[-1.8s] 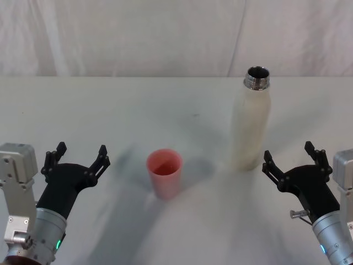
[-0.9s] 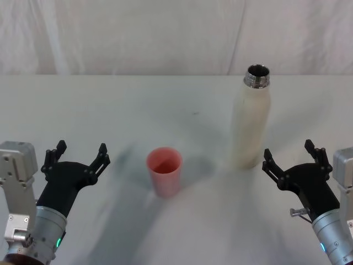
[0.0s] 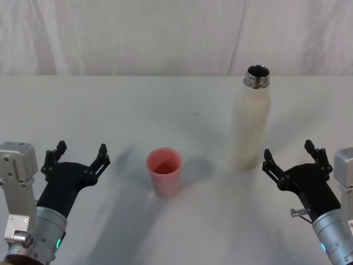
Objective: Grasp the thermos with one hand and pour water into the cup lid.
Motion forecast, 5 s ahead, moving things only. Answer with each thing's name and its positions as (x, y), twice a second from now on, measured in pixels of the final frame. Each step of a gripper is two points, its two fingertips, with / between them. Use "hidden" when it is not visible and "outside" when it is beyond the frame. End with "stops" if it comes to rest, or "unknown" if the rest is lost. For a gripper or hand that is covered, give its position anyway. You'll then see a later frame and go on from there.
robot's right gripper: (266, 148)/(305, 140) (254, 148)/(292, 139) (245, 145)/(280, 137) (240, 142)/(275, 133) (239, 130)/(274, 121) (235, 126)/(269, 118) (230, 125)/(264, 116) (226, 123)/(259, 114) (223, 122)/(256, 113) stops

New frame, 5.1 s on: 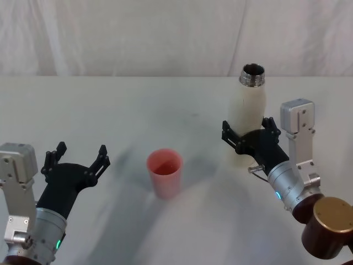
cream thermos bottle: (246, 118) (248, 114) (252, 103) (253, 101) (253, 101) (249, 103) (243, 107) (236, 111) (230, 115) (228, 119) (227, 123)
robot's right gripper: (223, 119)/(255, 111) (226, 118)/(257, 110) (229, 109)/(261, 99) (229, 105)/(262, 95) (229, 105)/(262, 95) (227, 106)/(260, 94) (221, 115)/(253, 97) (215, 125)/(245, 102) (213, 130)/(239, 103) (213, 133)/(236, 104) (213, 136)/(231, 107)

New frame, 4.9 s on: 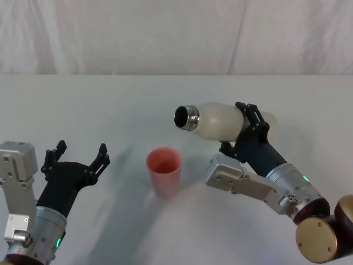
cream thermos bottle: (227, 122) (227, 127) (227, 130) (227, 128) (227, 126) (226, 123) (226, 121) stops
robot's right gripper: (213, 136)/(232, 107) (213, 138)/(229, 109) (214, 141)/(227, 111) (217, 139)/(227, 110) (218, 139)/(225, 111) (216, 137)/(222, 109) (217, 134)/(221, 106) (219, 133)/(222, 106) stops

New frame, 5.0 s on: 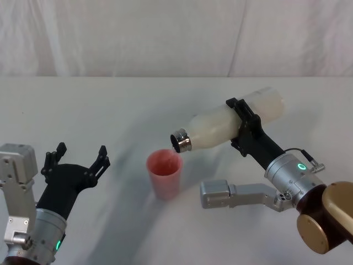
cream thermos bottle: (229, 121) (229, 120) (229, 119) (230, 118) (230, 118) (230, 119) (230, 119) (230, 118) (232, 114) (237, 109) (240, 105)
robot's right gripper: (220, 132)/(223, 104) (221, 131)/(223, 104) (220, 131)/(223, 103) (221, 131)/(223, 103) (221, 131)/(224, 104) (221, 131)/(225, 103) (220, 132)/(224, 103) (218, 130)/(224, 101) (219, 127)/(231, 97) (222, 123)/(240, 92) (224, 119)/(248, 89)

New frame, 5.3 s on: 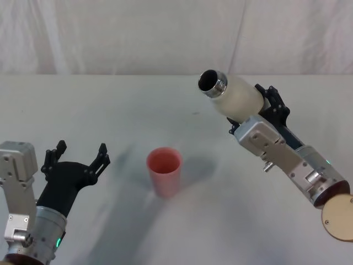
cream thermos bottle: (242, 103) (244, 103) (247, 103) (250, 101) (253, 101) (255, 103) (257, 104) (258, 105) (259, 109) (258, 115) (255, 119)
robot's right gripper: (225, 116)/(251, 88) (225, 115)/(255, 90) (226, 113)/(257, 92) (227, 109)/(258, 93) (230, 106)/(261, 95) (231, 108)/(262, 96) (233, 111)/(264, 99) (235, 112)/(266, 100) (237, 114)/(267, 102) (235, 119)/(266, 107) (233, 123)/(263, 110)

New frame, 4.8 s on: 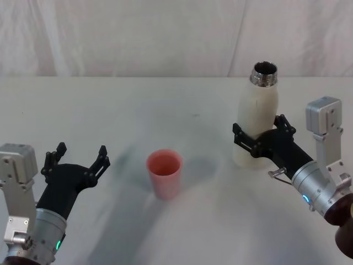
cream thermos bottle: (256, 118) (255, 121) (254, 122) (253, 123) (253, 125) (255, 125) (258, 126) (260, 128) (257, 128) stops
robot's right gripper: (234, 121)/(264, 109) (232, 124)/(262, 112) (231, 127)/(261, 115) (231, 128)/(260, 116) (231, 130)/(260, 118) (232, 130)/(262, 118) (234, 130)/(265, 119) (238, 130)/(269, 119) (237, 134)/(268, 122) (242, 140)/(274, 128) (254, 146)/(287, 134)

